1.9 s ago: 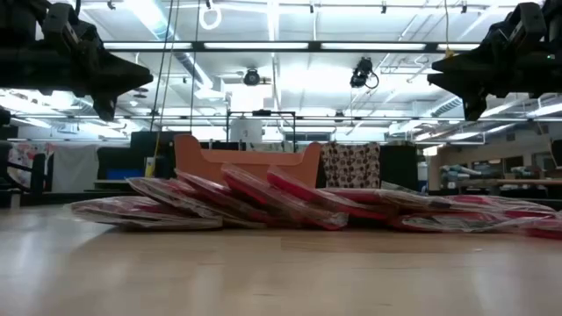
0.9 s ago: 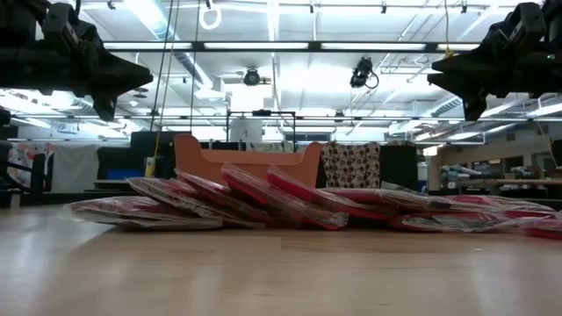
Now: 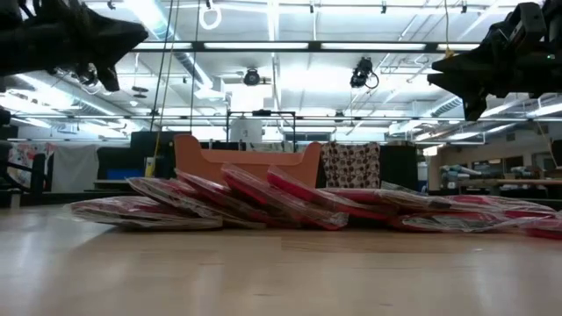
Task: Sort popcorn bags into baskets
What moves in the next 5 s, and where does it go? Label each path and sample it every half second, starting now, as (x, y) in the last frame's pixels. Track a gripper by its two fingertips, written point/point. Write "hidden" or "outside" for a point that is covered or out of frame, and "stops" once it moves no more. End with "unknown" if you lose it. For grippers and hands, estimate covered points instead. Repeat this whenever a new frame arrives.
red wrapped popcorn bag: (191, 203) (191, 203) (191, 203) (188, 203) (186, 203) (185, 202) (187, 186) (199, 104) hidden hidden hidden
red wrapped popcorn bag: (283, 198) (283, 198) (283, 198) (283, 198) (283, 198) (283, 198) (286, 199) (300, 200) stops
red wrapped popcorn bag: (234, 201) (234, 201) (234, 201) (234, 201) (233, 202) (232, 202) (232, 204) (233, 210) stops
robot's left gripper: (148, 37)/(146, 32) (158, 92)/(153, 87) (173, 131)/(160, 140) (192, 156)/(173, 175) (172, 156)/(146, 172) (172, 178)/(146, 196) (181, 189)/(171, 198) (158, 115)/(156, 116) (214, 81)/(216, 81) (227, 132)/(230, 133) (230, 142)/(239, 145)

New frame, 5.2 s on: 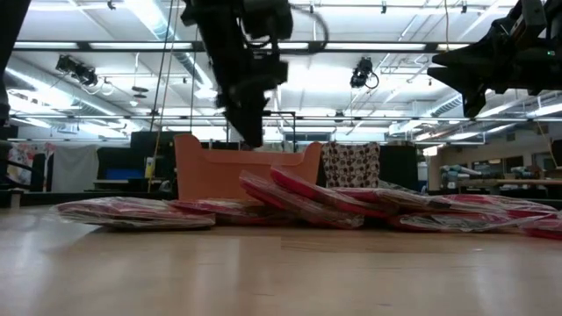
red wrapped popcorn bag: (299, 202) (299, 202) (299, 202) (288, 172) (270, 122) hidden hidden hidden hidden hidden hidden
red wrapped popcorn bag: (328, 195) (328, 195) (328, 196) (326, 200) (323, 206) stops
red wrapped popcorn bag: (400, 199) (400, 199) (400, 199) (404, 200) (410, 200) stops
robot's left gripper: (254, 144)/(259, 145) (260, 156)/(241, 170) (264, 173)/(236, 194) (259, 188)/(248, 197) (238, 107)/(237, 108) (229, 108)/(229, 108) (225, 141)/(227, 143) (249, 127)/(245, 127) (223, 142)/(203, 151) (184, 170)/(160, 183) (200, 189)/(178, 207)
robot's right gripper: (431, 60)/(427, 71) (431, 60)/(427, 71) (431, 59)/(427, 71) (432, 56)/(427, 68) (432, 54)/(427, 66) (432, 53)/(427, 65) (432, 53)/(427, 65) (432, 54)/(427, 66) (432, 51)/(428, 63) stops

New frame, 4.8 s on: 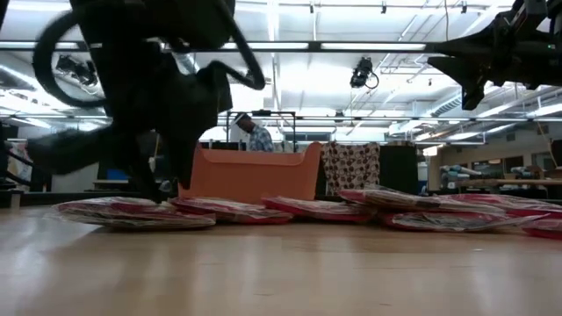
red wrapped popcorn bag: (230, 211) (245, 211) (259, 170) (264, 108) (256, 121) (243, 147) hidden hidden hidden hidden hidden
robot's left gripper: (186, 186)/(162, 202) (202, 198)/(189, 212) (206, 172)/(206, 172) (246, 72)/(246, 72) (226, 115)/(226, 115) (224, 143)/(227, 145) (267, 124)/(269, 125) (260, 93)/(261, 92) (242, 80)/(238, 76) (212, 66)/(207, 61) (214, 74)/(209, 70)
robot's right gripper: (432, 48)/(427, 60) (432, 48)/(427, 61) (432, 48)/(427, 60) (433, 47)/(428, 59) (433, 47)/(428, 59) (433, 46)/(428, 59) (433, 46)/(428, 59) (433, 46)/(428, 59) (435, 34)/(430, 47) (412, 54)/(409, 66) (383, 99)/(382, 107)

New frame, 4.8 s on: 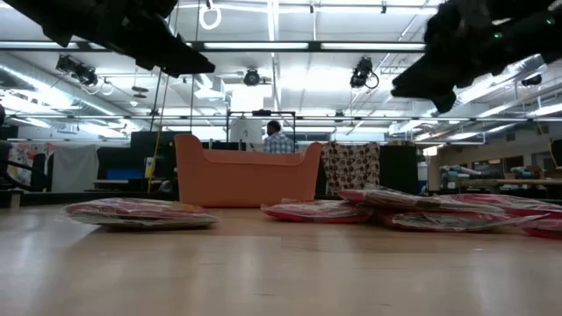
red wrapped popcorn bag: (500, 206) (500, 206) (500, 206) (502, 207) (512, 208) (466, 188) (381, 153) (294, 113) (272, 92) (272, 124) (266, 149)
red wrapped popcorn bag: (412, 200) (412, 200) (412, 200) (411, 200) (408, 198) (403, 198) (396, 199) stops
robot's left gripper: (212, 67)/(207, 63) (214, 99)/(207, 97) (197, 104)/(185, 99) (189, 112)/(176, 107) (189, 112)/(176, 107) (190, 110)/(177, 105) (200, 105)/(190, 102) (179, 93)/(167, 87) (175, 82)/(164, 75) stops
robot's right gripper: (390, 85)/(389, 95) (381, 129)/(379, 132) (427, 157)/(423, 152) (475, 204)/(463, 184) (490, 226)/(485, 220) (454, 171)/(454, 171) (347, 109)/(347, 109) (289, 48)/(290, 49) (274, 38)/(274, 38) (274, 91)/(274, 91) (244, 120)/(244, 120)

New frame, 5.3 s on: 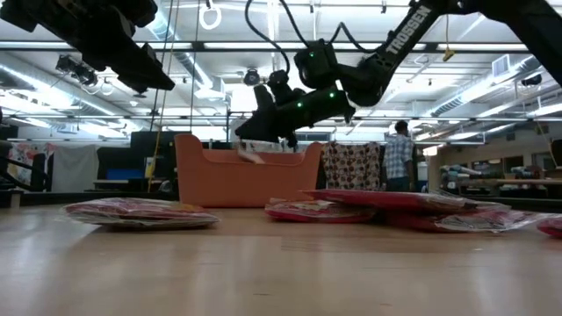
red wrapped popcorn bag: (393, 200) (393, 200) (393, 200) (393, 200) (393, 201) (403, 199) (410, 198) (410, 198) (413, 200) (432, 200) (440, 194)
robot's left gripper: (172, 86)/(162, 76) (162, 101)/(151, 94) (169, 101)/(159, 96) (184, 86)/(176, 85) stops
robot's right gripper: (236, 129)/(240, 132) (249, 111)/(256, 116) (299, 126)/(308, 127) (324, 118)/(336, 123) (332, 179)/(340, 163) (400, 218)/(406, 196) (441, 152)/(446, 132) (412, 189)/(421, 156) (403, 205)/(408, 174) (423, 203)/(425, 182) (435, 211)/(435, 209)

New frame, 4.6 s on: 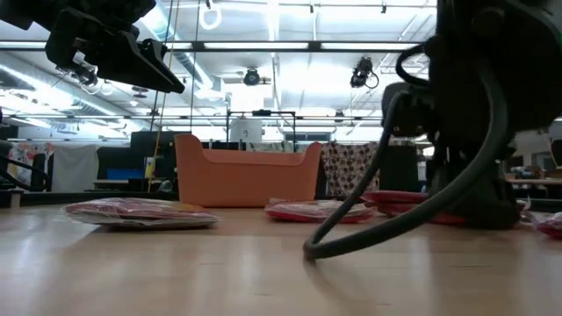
red wrapped popcorn bag: (436, 200) (441, 192) (383, 146) (311, 112) hidden hidden hidden hidden hidden hidden hidden
robot's left gripper: (182, 89)/(174, 89) (182, 89)/(174, 89) (182, 90)/(173, 89) (175, 95)/(167, 91) (163, 110)/(156, 105) (151, 114)/(142, 107) (153, 114)/(145, 108) (158, 113)/(148, 110) (170, 97)/(159, 96) (176, 96)/(166, 96) (178, 95)/(169, 94)
robot's right gripper: (430, 209)/(431, 190) (437, 200)/(437, 197) (380, 134)/(380, 133) (315, 95)/(315, 93) (255, 121)/(255, 119) (252, 146)/(252, 137) (274, 144)/(275, 131) (365, 170)/(369, 160) (421, 207)/(430, 190) (432, 229)/(435, 218) (410, 184)/(410, 183)

